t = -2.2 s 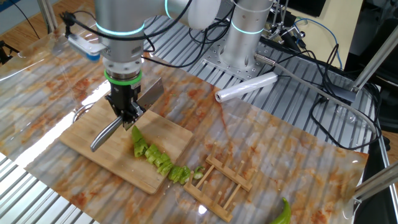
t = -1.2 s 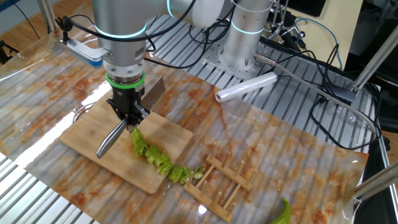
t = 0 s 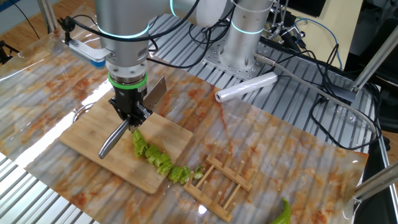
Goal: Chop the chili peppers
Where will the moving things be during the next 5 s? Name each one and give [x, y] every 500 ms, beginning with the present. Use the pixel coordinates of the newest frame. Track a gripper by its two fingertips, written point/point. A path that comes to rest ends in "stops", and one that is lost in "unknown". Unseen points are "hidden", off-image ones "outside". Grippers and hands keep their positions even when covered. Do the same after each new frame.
steel cleaver knife: [136, 118] [141, 117] [155, 117] [170, 122] [175, 126] [174, 127] [176, 128] [179, 131] [187, 141] [198, 154] [202, 164]
gripper: [132, 129]/[132, 129] [136, 128]/[136, 128] [154, 126]/[154, 126] [171, 133]/[171, 133] [170, 137]/[170, 137] [170, 139]/[170, 138] [170, 139]/[170, 139] [170, 139]/[170, 138] [182, 150]/[182, 150] [195, 170]/[195, 169] [198, 177]/[198, 177]

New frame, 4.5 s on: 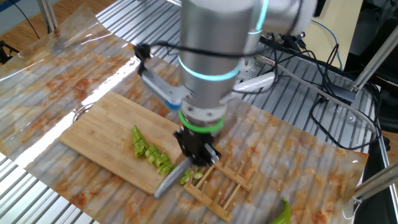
steel cleaver knife: [198, 154] [202, 164] [204, 173] [201, 178] [202, 177] [205, 172] [207, 168] [207, 168] [208, 167] [211, 161] [208, 167]
gripper: [194, 165]/[193, 165] [197, 176]/[197, 176] [197, 184]/[197, 184] [195, 189]/[194, 188] [194, 191]/[194, 191] [197, 185]/[197, 185] [200, 180]/[200, 180] [200, 182]/[200, 182] [201, 181]/[200, 180] [204, 174]/[204, 174] [202, 180]/[202, 180]

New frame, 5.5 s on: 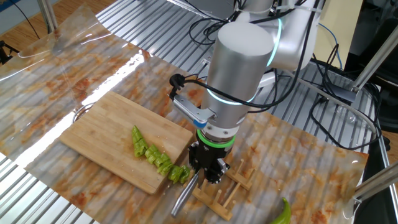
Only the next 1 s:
gripper: [204, 181]/[201, 178] [211, 178]/[201, 169] [212, 168]/[202, 159]

